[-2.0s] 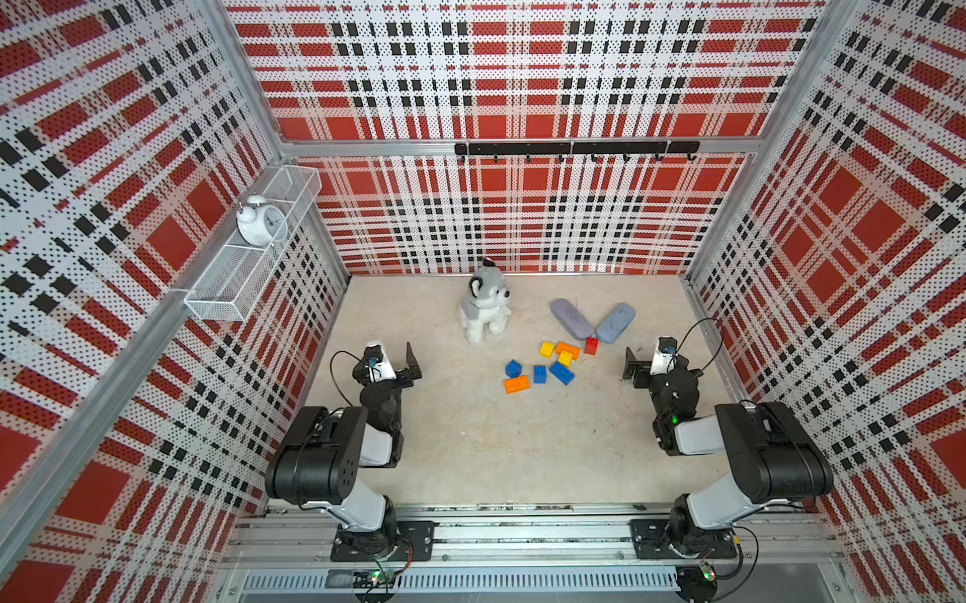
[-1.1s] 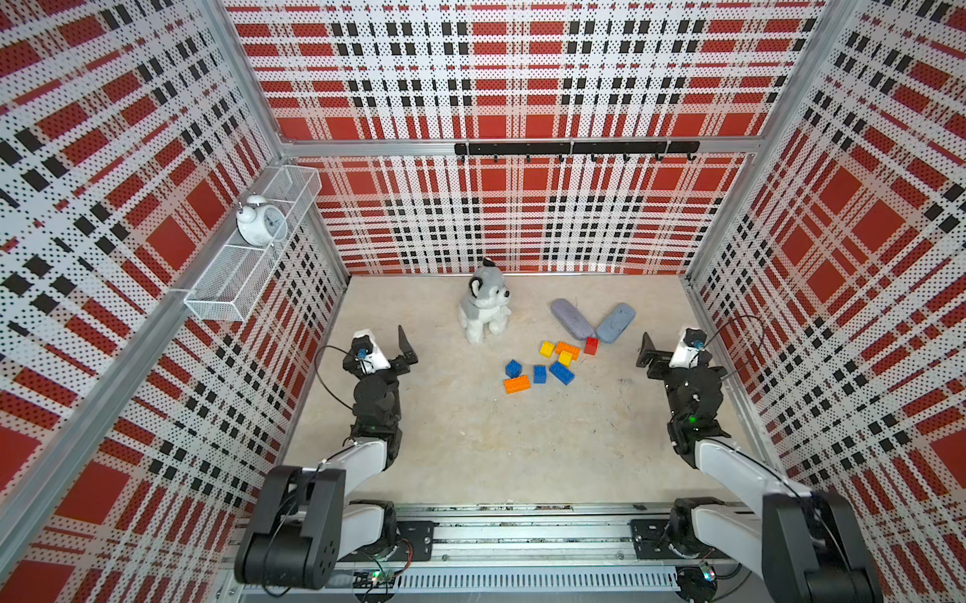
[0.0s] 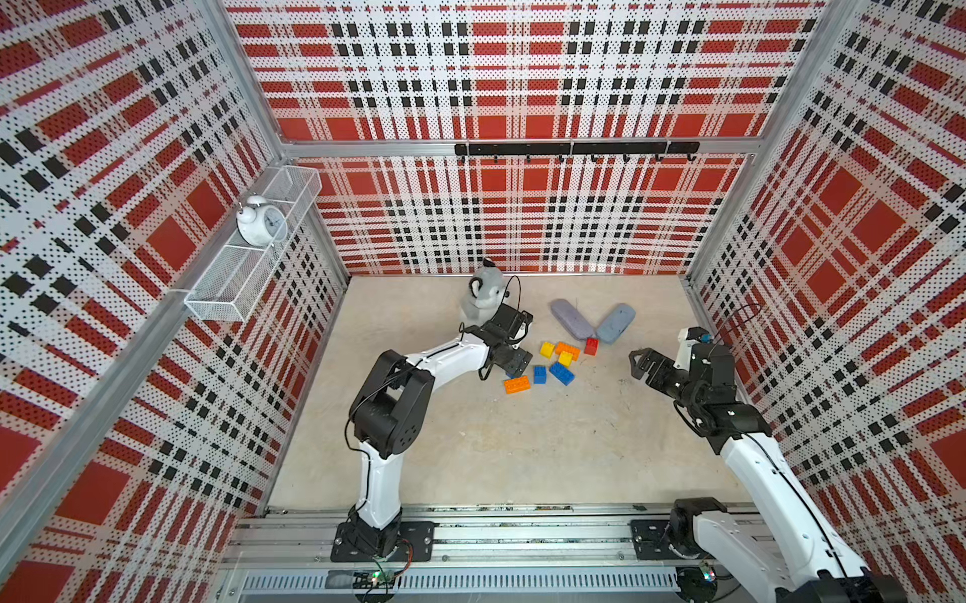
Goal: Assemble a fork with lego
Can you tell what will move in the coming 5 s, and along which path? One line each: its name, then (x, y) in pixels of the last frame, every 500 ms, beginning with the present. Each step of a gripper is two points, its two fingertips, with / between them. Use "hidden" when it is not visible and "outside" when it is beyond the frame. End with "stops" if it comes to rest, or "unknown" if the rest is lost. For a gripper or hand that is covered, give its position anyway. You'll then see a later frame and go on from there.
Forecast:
small blue lego brick: (513, 368) hidden hidden hidden hidden hidden (545, 403) stops
robot's left gripper: (501, 348)/(524, 364) (506, 357)/(523, 369) (512, 362)/(521, 369) (531, 378)/(540, 387) (543, 396)/(552, 406) (542, 388)/(556, 405) (490, 349)/(519, 369) (478, 374)/(506, 404) (478, 379)/(504, 413) stops
robot's right gripper: (631, 355)/(663, 371) (629, 360)/(661, 376) (628, 360)/(661, 377) (629, 361)/(661, 377) (629, 361)/(662, 379) (624, 361)/(658, 377) (565, 370)/(597, 373) (530, 370)/(556, 370) (532, 371)/(550, 370) (536, 374)/(548, 371) (542, 386)/(554, 381)

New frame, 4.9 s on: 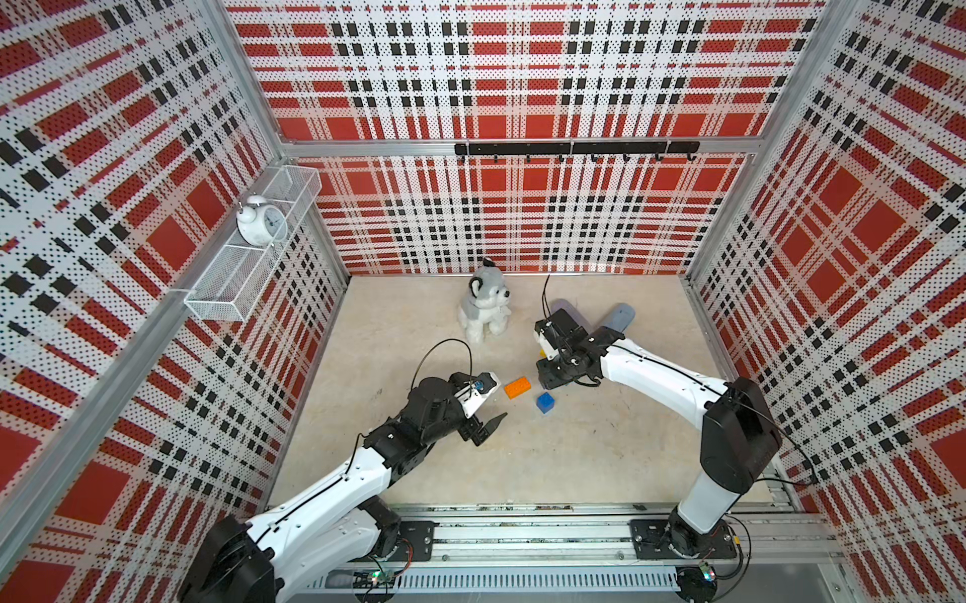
robot's right gripper: (542, 378)/(553, 374) (543, 393)/(554, 388) (541, 396)/(552, 390) (541, 397)/(552, 390) (542, 398)/(553, 392) (542, 403)/(552, 397) (539, 398)/(550, 392) (536, 397)/(556, 387) (542, 406)/(555, 400) (542, 406)/(553, 401) (543, 385)/(555, 381)

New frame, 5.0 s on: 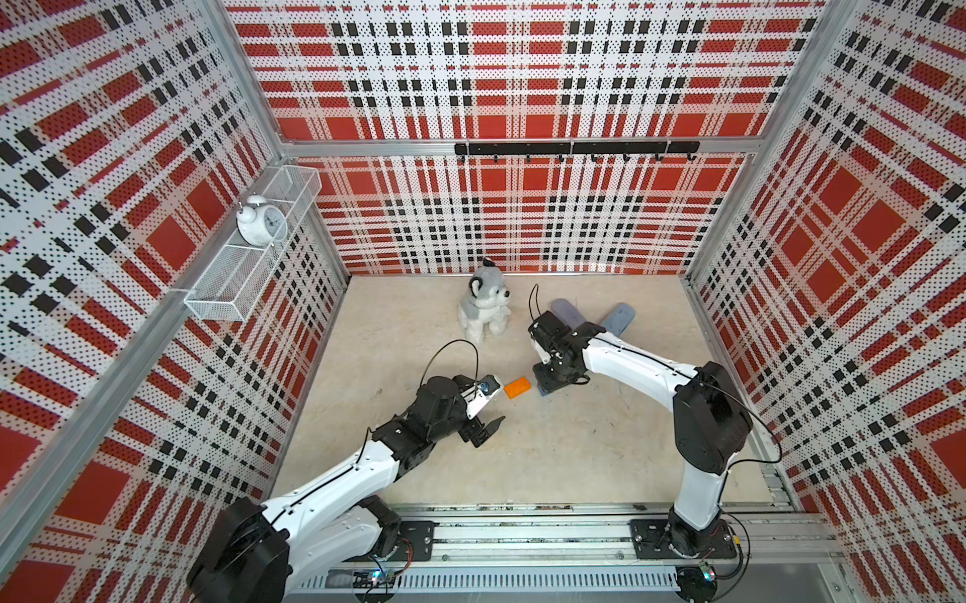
small blue lego brick: (545, 389) hidden (528, 363) stops
long orange lego brick: (518, 387) (518, 387) (518, 387) (518, 387) (518, 387) (518, 387) (519, 389) (522, 395) (540, 418) stops
robot's left gripper: (479, 384)/(502, 418) (478, 384)/(501, 417) (478, 383)/(501, 417) (478, 384)/(501, 418) (481, 382)/(505, 414) (498, 372)/(518, 399) (511, 377)/(523, 397) (515, 390)/(520, 400) (536, 411)/(540, 424) (534, 409)/(540, 428) (517, 373)/(533, 403)
robot's right gripper: (543, 385)/(555, 380) (526, 359)/(537, 354) (526, 363)/(536, 358) (523, 365)/(539, 358) (545, 344)/(572, 336) (605, 361)/(642, 368) (608, 364)/(645, 373) (609, 364)/(646, 373) (609, 367)/(645, 378) (608, 369)/(644, 382) (588, 365)/(616, 372)

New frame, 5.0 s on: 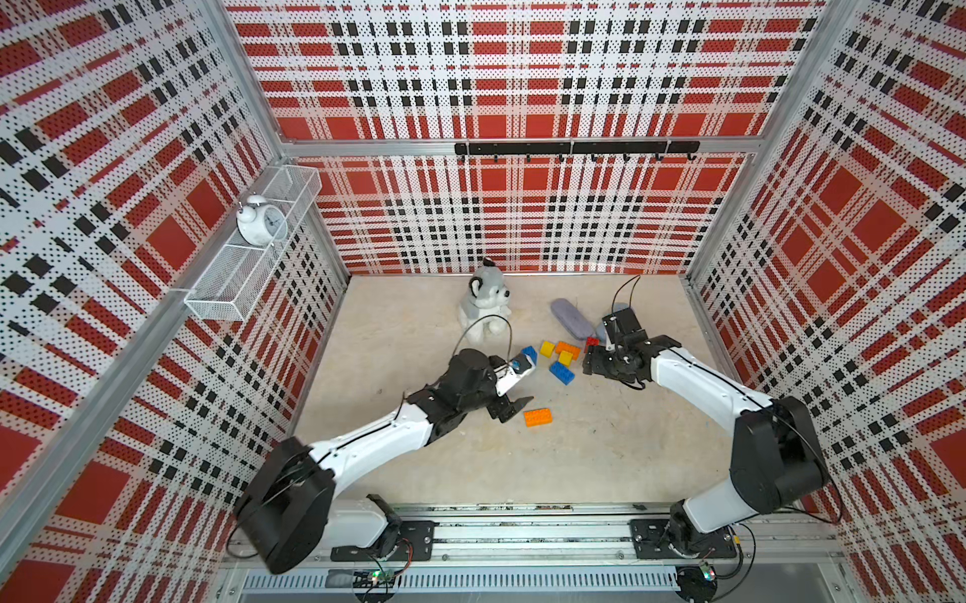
small yellow lego brick: (565, 359) hidden hidden hidden hidden (565, 380) (545, 399) (544, 406) stops
robot's left gripper: (513, 368)/(531, 399) (465, 350)/(494, 381) (462, 357)/(491, 387) (464, 358)/(492, 388) (461, 353)/(490, 382) (462, 352)/(491, 382) (456, 352)/(486, 382) (452, 349)/(483, 379) (454, 350)/(484, 381) (459, 357)/(486, 391) (459, 358)/(486, 391)
robot's right gripper: (584, 364)/(612, 370) (560, 354)/(581, 360) (559, 353)/(574, 358) (561, 356)/(572, 359) (562, 359)/(573, 354) (563, 390)/(565, 377) (547, 407)/(544, 394) (546, 415)/(542, 402) (545, 421)/(541, 409) stops

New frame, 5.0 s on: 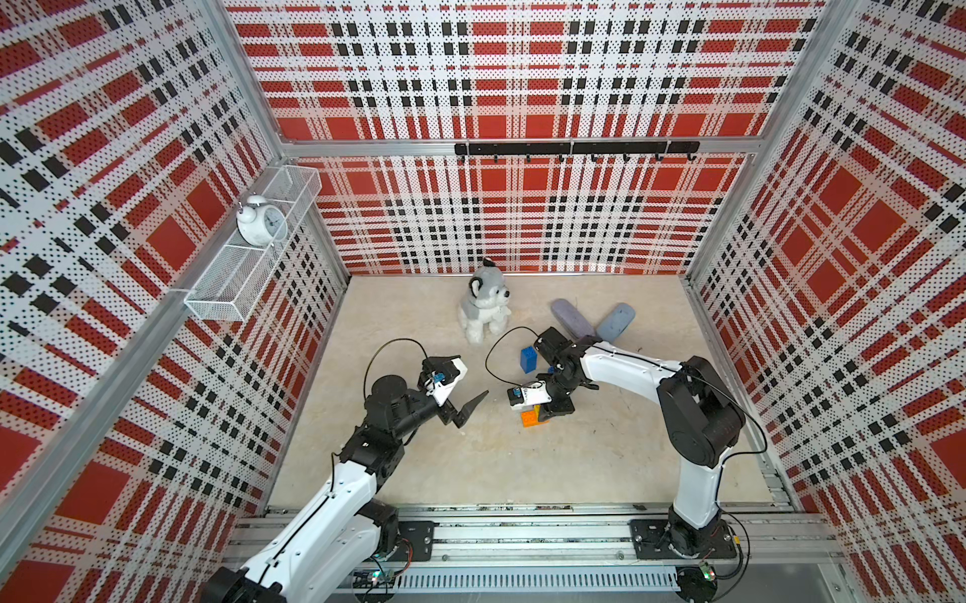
long orange lego brick: (534, 416) (530, 416) (550, 408) (563, 404) stops
small yellow lego brick: (539, 410) (536, 410) (556, 403) (570, 399) stops
long blue lego brick: (562, 372) hidden hidden (562, 372) hidden (562, 372) (562, 372) (560, 371) (561, 355) (525, 386) (525, 394)
robot's right gripper: (541, 421)/(537, 409) (539, 419)/(535, 407) (568, 410)/(566, 398) (570, 411)/(568, 392) (568, 400)/(567, 379) (557, 381)/(562, 362) (556, 383)/(567, 368) (559, 379)/(566, 370) (559, 360)/(566, 351) (523, 398)/(528, 388) (522, 412)/(531, 392)

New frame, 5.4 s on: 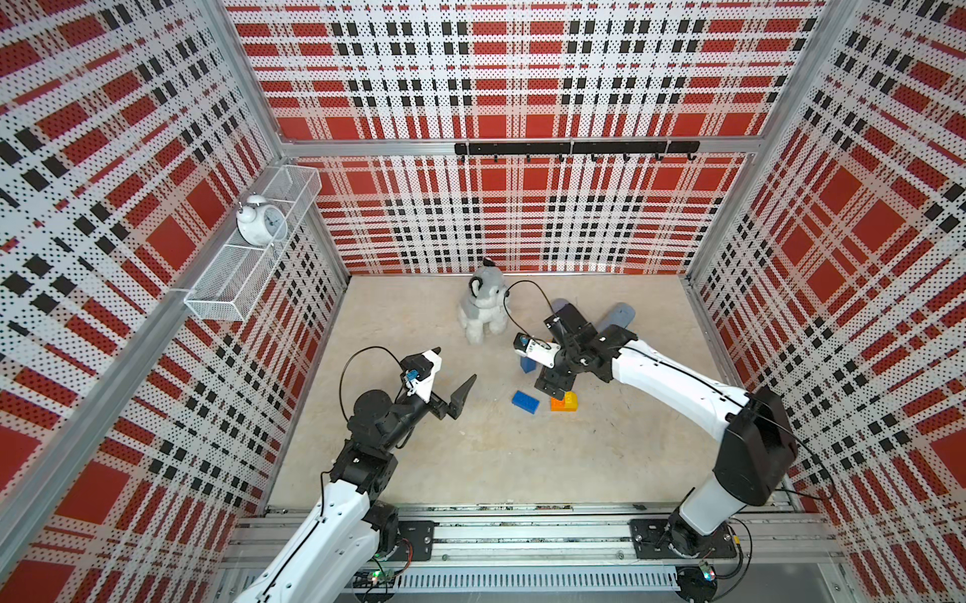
long orange lego brick: (563, 404) (563, 404) (563, 404) (563, 404) (563, 404) (564, 406) (565, 407) (563, 403) (550, 399) (544, 401) (542, 403)
small yellow lego brick: (571, 399) (571, 399) (571, 399) (571, 399) (571, 399) (572, 402) (572, 404) (570, 400) (555, 397) (549, 400) (546, 403)
robot's right gripper: (539, 388)/(552, 354) (552, 356)/(570, 320) (547, 388)/(552, 360) (555, 411)/(556, 388) (555, 414)/(556, 394) (555, 412)/(555, 398) (555, 413)/(556, 399) (551, 406)/(554, 395) (538, 398)/(545, 388) (529, 403)/(536, 393) (530, 404)/(537, 394)

